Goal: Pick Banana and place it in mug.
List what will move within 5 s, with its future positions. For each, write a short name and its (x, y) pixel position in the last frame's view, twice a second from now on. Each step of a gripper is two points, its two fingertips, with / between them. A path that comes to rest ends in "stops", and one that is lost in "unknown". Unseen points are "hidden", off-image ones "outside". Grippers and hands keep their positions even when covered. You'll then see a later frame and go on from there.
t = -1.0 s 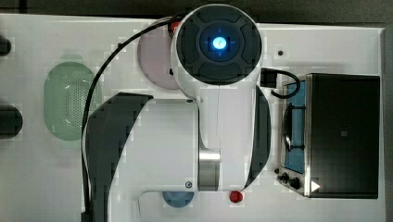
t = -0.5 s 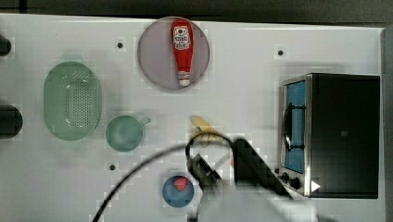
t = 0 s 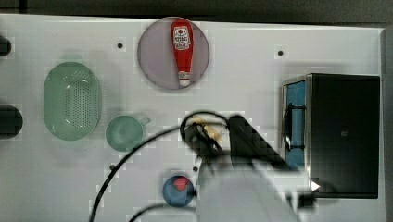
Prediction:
yellow peeled banana: (206, 130) (206, 130) hidden hidden hidden hidden hidden (127, 146) (128, 144) (129, 142) (129, 139)
gripper: (233, 167)/(201, 135) (220, 160)/(195, 144) (220, 136)/(194, 132) (216, 147)/(192, 144) (208, 136)/(198, 136) (211, 135)/(200, 134) (216, 134)/(199, 133) (145, 153)/(130, 151) (108, 166)/(94, 162) (126, 152)/(115, 146) (135, 144)/(114, 131)

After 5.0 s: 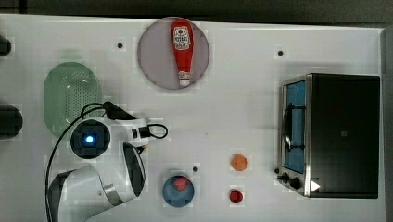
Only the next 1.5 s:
gripper: (135, 145)/(114, 131) (147, 149)/(124, 131) (187, 116)/(157, 80) (242, 145)/(218, 104)

